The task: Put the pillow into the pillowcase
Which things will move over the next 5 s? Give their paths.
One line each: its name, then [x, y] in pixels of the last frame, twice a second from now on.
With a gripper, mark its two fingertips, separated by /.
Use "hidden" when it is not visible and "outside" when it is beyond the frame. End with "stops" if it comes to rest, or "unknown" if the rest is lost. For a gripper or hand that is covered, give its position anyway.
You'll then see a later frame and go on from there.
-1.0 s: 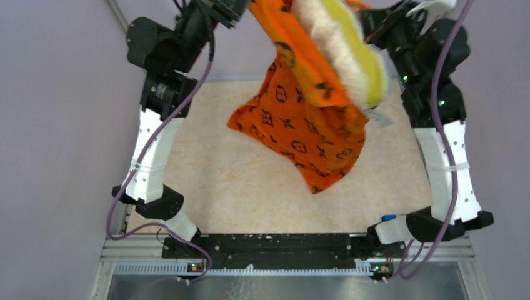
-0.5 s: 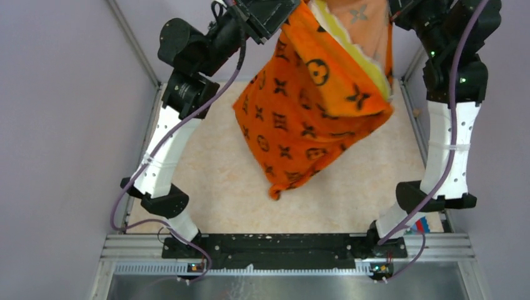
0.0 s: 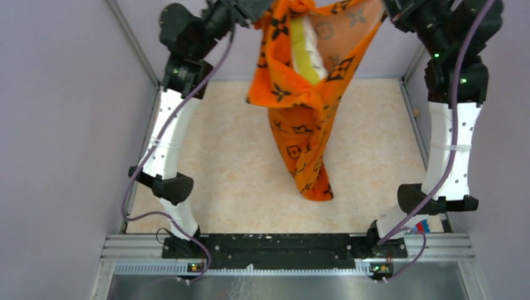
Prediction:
orange patterned pillowcase: [309, 83] [302, 103] [287, 132] [301, 141] [312, 141] [306, 143] [306, 143] [306, 142] [306, 140] [302, 139] [301, 139]
white and yellow pillow: [308, 83] [306, 102] [290, 132] [300, 141] hidden hidden hidden hidden hidden hidden hidden
robot's left gripper: outside [270, 21]/[270, 21] [210, 114]/[210, 114] [271, 130]/[271, 130] [207, 150]/[220, 139] [223, 143]/[241, 135] [219, 181]/[235, 171] [228, 171]/[234, 167] [223, 140]/[223, 140] [215, 151]/[237, 146] [239, 133]/[260, 133]
robot's right gripper: outside outside [233, 98]/[233, 98] [281, 81]/[281, 81] [229, 118]/[231, 118] [249, 102]/[264, 101] [280, 143]/[295, 141] [280, 142]/[294, 140] [282, 133]/[296, 130] [281, 132]/[296, 129] [294, 125]/[310, 124]

